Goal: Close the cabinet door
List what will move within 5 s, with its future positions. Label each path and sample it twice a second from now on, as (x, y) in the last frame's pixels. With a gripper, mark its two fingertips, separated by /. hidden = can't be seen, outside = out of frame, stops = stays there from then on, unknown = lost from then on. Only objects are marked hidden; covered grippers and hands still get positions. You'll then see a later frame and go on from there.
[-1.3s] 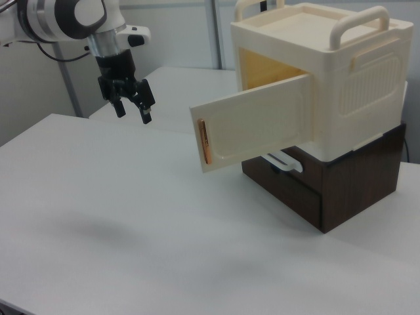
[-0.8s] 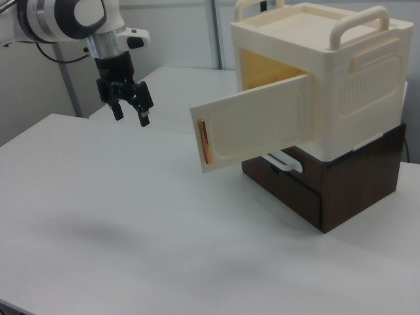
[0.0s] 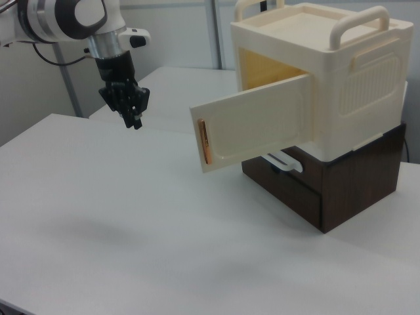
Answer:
cream cabinet door with copper handle: (253, 122) (253, 122) (253, 122) (253, 122) (255, 114) (258, 106) (261, 99) (269, 98) (273, 96) (275, 93) (276, 93)
gripper: (139, 128)/(131, 127) (142, 111)/(142, 111) (176, 81)/(176, 81) (225, 87)/(224, 87) (242, 120)/(242, 120) (244, 104)/(243, 104) (268, 86)/(268, 86) (273, 90)/(272, 90) (286, 82)/(285, 82) (285, 82)/(284, 82) (237, 94)/(237, 94)

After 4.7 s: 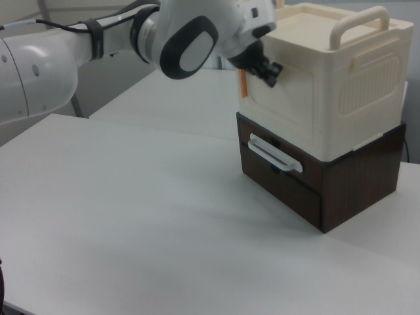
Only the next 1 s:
gripper: (272, 84)/(272, 84) (205, 102)/(205, 102) (153, 116)/(153, 116)

